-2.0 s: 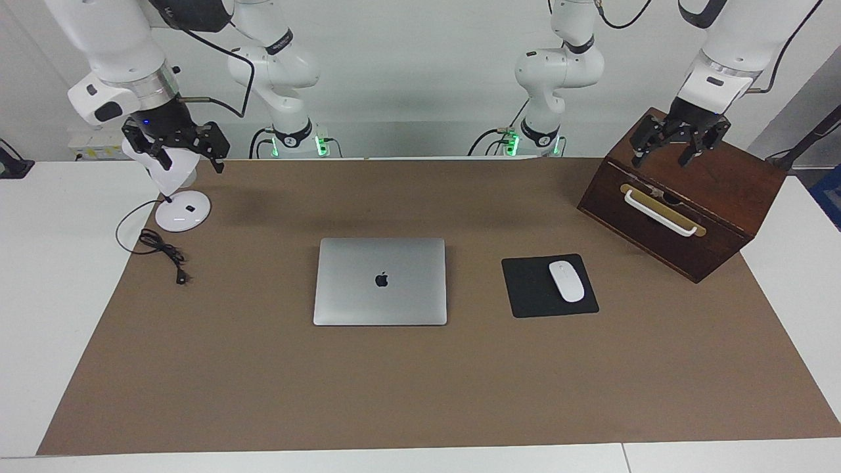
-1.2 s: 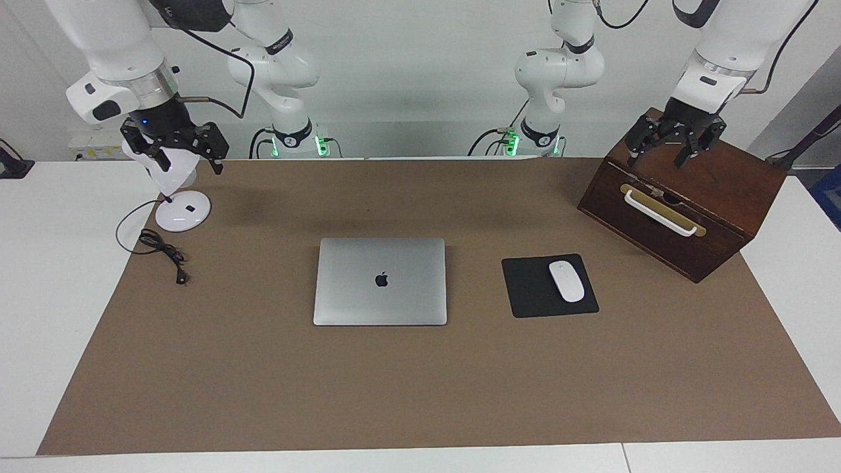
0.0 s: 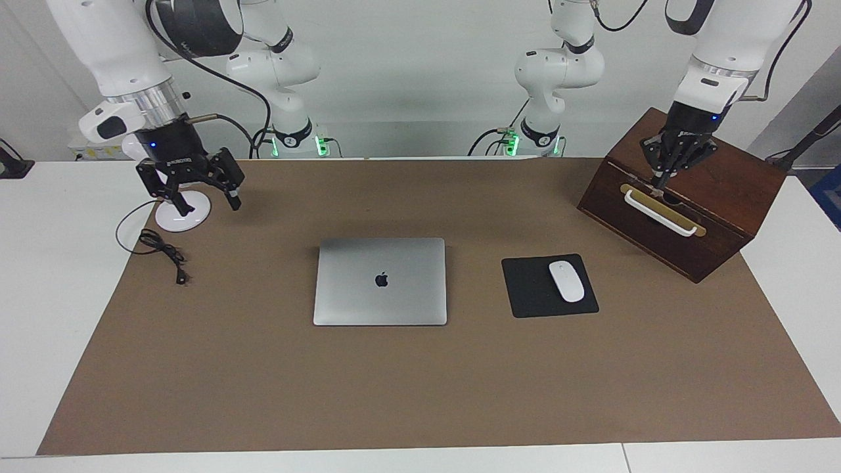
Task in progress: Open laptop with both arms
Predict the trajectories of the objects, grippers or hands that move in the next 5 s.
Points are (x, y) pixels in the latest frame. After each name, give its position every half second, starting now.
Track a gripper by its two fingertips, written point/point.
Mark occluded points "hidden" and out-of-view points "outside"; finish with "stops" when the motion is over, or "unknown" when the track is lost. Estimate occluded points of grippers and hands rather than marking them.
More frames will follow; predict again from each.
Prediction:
robot's left gripper: (658, 184)/(659, 184) (613, 209)/(613, 209) (575, 219)/(575, 219) (541, 234)/(541, 234) (505, 244)/(505, 244) (478, 241)/(478, 241) (466, 245)/(466, 245) (455, 244)/(455, 244) (449, 247)/(449, 248) (445, 254)/(445, 254) (444, 260)/(444, 260)
robot's right gripper: (187, 213)/(235, 208) (247, 234)/(284, 230) (306, 236)/(329, 237) (370, 210)/(387, 214) (376, 196)/(391, 204) (369, 201)/(384, 213) (363, 210)/(378, 222) (360, 221)/(375, 234) (359, 225)/(374, 238) (358, 230)/(374, 243) (355, 237)/(370, 251)

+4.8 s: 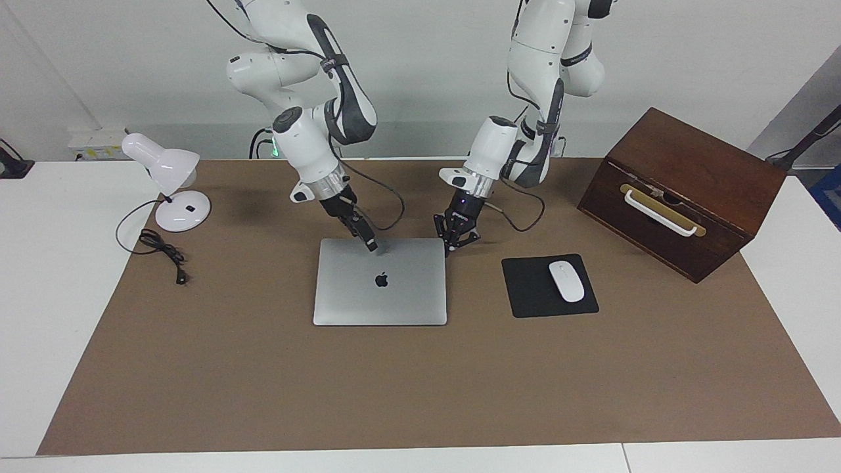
robot's right gripper: (357, 235)/(372, 248) (355, 238)/(371, 251) (357, 238)/(373, 251) (360, 240)/(376, 253) (362, 248)/(378, 260) (363, 253)/(379, 265) (361, 261)/(377, 273) (359, 273)/(374, 285) (358, 282)/(373, 293) (357, 298)/(371, 310) (354, 310)/(369, 323)

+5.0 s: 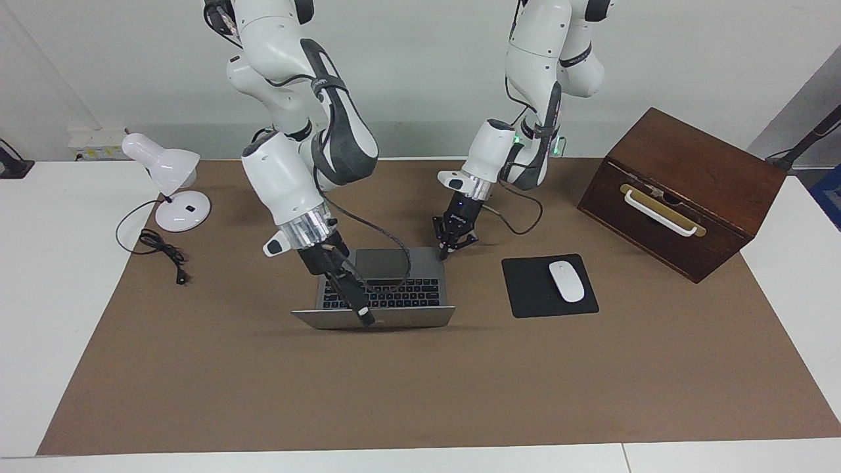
robot's left gripper: (442, 260)/(442, 260) (442, 260)/(442, 260) (442, 260)/(442, 260) (438, 257)/(438, 258) (438, 254)/(438, 254) (471, 253)/(471, 253) (519, 224)/(528, 227) (572, 188)/(586, 190) (606, 172)/(646, 176) (620, 177)/(662, 179) (643, 154)/(686, 155)
robot's right gripper: (354, 310)/(369, 323) (362, 277)/(377, 290) (313, 210)/(341, 206) (212, 227)/(260, 223) (190, 188)/(237, 187) (187, 168)/(233, 166) (158, 181)/(207, 182) (157, 181)/(206, 181) (149, 181)/(198, 183) (157, 177)/(204, 178) (165, 174)/(212, 175)

